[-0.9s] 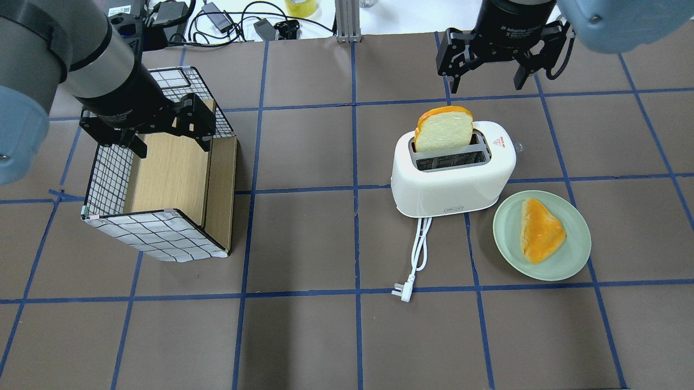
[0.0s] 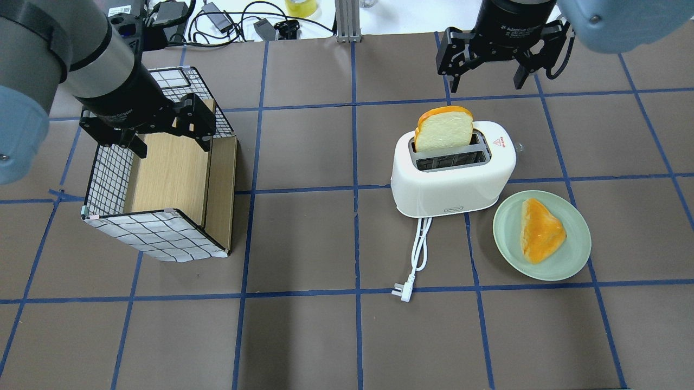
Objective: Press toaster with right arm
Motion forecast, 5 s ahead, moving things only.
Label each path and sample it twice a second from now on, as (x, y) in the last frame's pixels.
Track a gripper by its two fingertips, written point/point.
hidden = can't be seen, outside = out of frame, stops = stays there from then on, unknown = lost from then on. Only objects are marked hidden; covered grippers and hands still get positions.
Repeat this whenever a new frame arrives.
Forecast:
robot's right gripper: (455, 88)/(514, 85) (455, 87)/(514, 85) (455, 88)/(513, 85) (457, 84)/(510, 83) (491, 82)/(504, 83) (536, 72)/(537, 72) (565, 86)/(565, 86) (542, 110)/(542, 110) (523, 130)/(524, 130) (517, 143)/(517, 143) (515, 144)/(515, 145)

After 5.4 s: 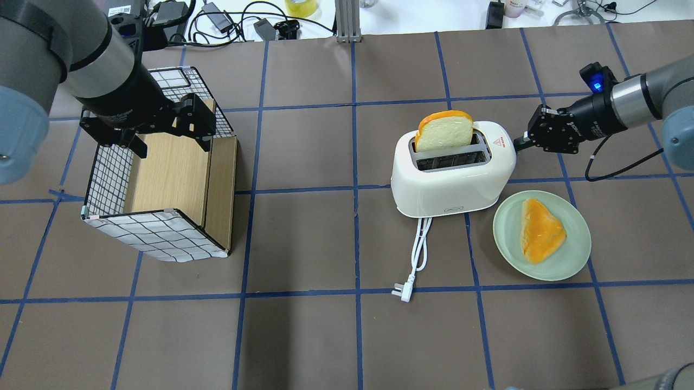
bread slice with orange crust: (445, 135) (445, 139) (446, 143) (446, 148) (447, 153) (446, 147) (445, 140) (445, 133) stops
robot's right gripper: (515, 145)/(515, 145) (515, 147)/(515, 147) (514, 148)/(514, 149) (512, 151)/(512, 151) (510, 155)/(510, 155) (512, 152)/(512, 152) (521, 143)/(521, 143) (532, 126)/(533, 126) (548, 101)/(548, 101) (545, 82)/(545, 82) (515, 99)/(515, 99)

